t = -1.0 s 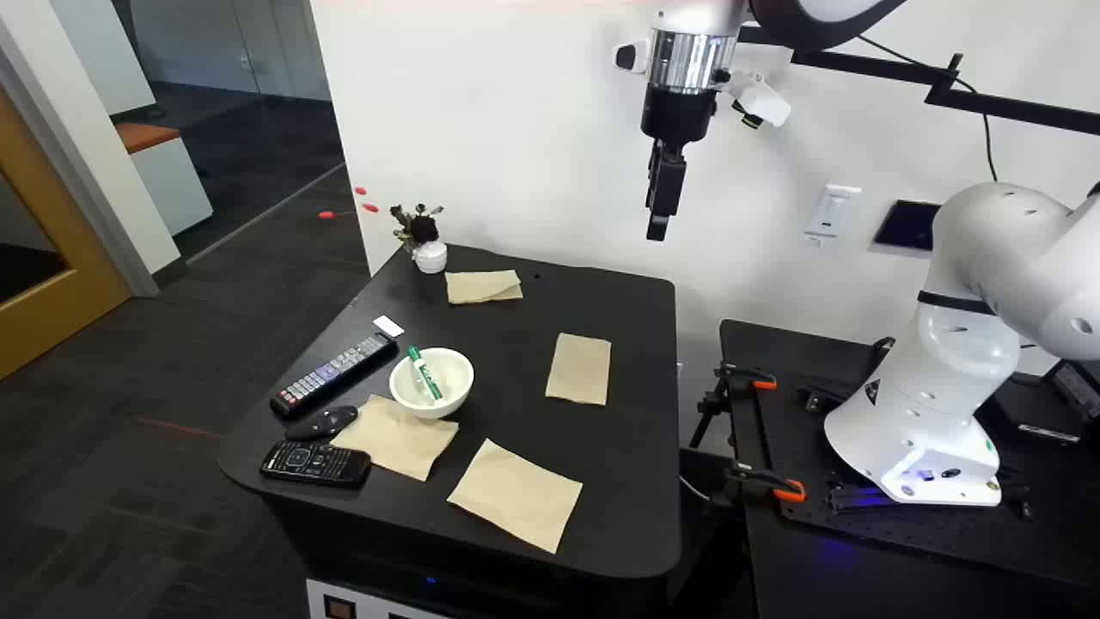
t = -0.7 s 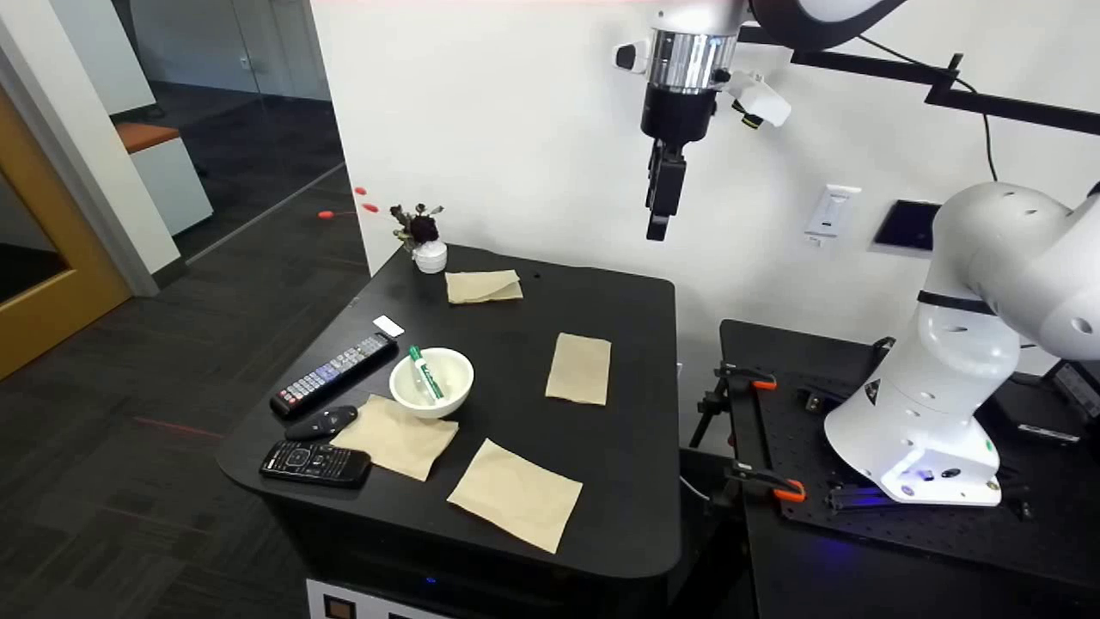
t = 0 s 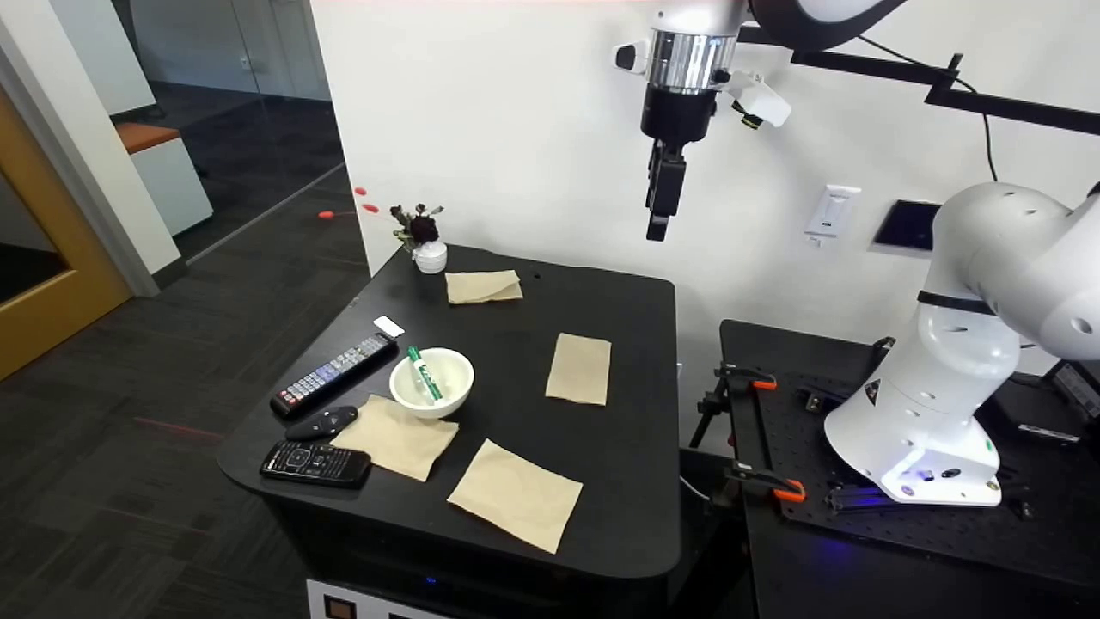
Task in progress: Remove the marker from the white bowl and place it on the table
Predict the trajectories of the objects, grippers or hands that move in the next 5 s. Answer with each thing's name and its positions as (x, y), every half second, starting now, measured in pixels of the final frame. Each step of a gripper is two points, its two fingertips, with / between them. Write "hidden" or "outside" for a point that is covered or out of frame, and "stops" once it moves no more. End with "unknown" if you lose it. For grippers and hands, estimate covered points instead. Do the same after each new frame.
gripper: (650, 208)/(653, 237) (636, 219)/(637, 251) (576, 254)/(560, 289) (511, 275)/(477, 308) (482, 308)/(441, 341) (467, 332)/(426, 367) (458, 347)/(422, 377) (453, 359)/(422, 385) (451, 360)/(421, 384) (450, 360)/(422, 383) (442, 373)/(429, 384)

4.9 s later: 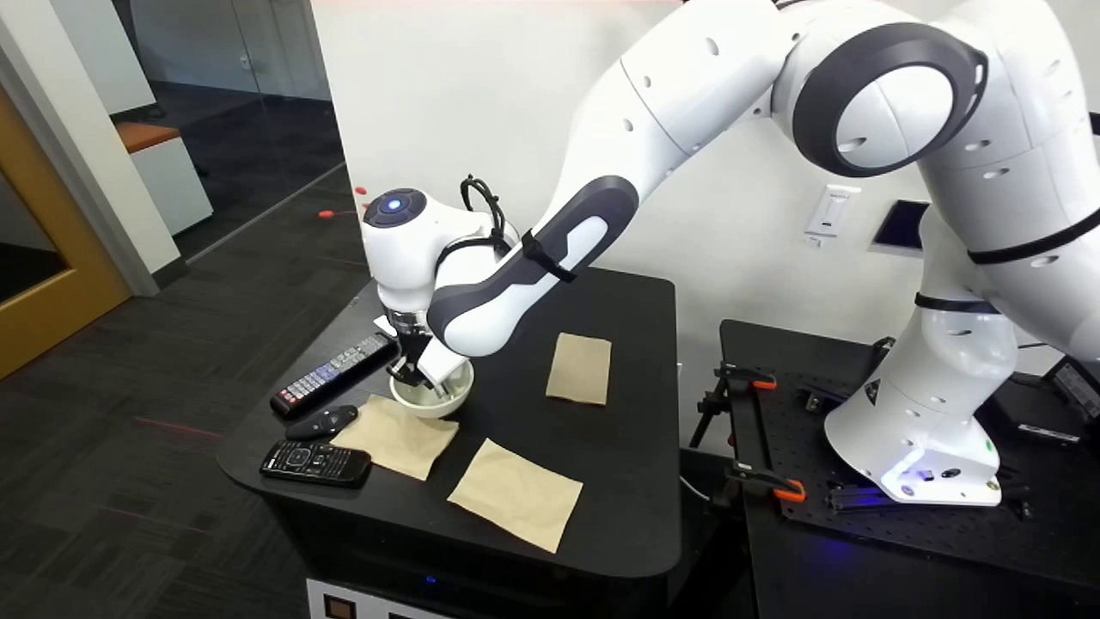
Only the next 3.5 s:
green and white marker: (426, 375) (424, 372) (421, 323) (473, 301) (526, 324) (537, 339) (542, 349) (545, 359)
gripper: (443, 371)/(427, 384) (436, 374)/(427, 381) (427, 323)/(418, 330) (478, 297)/(470, 303) (534, 326)/(529, 333) (543, 339)/(539, 347) (549, 348)/(545, 356) (558, 343)/(544, 364)

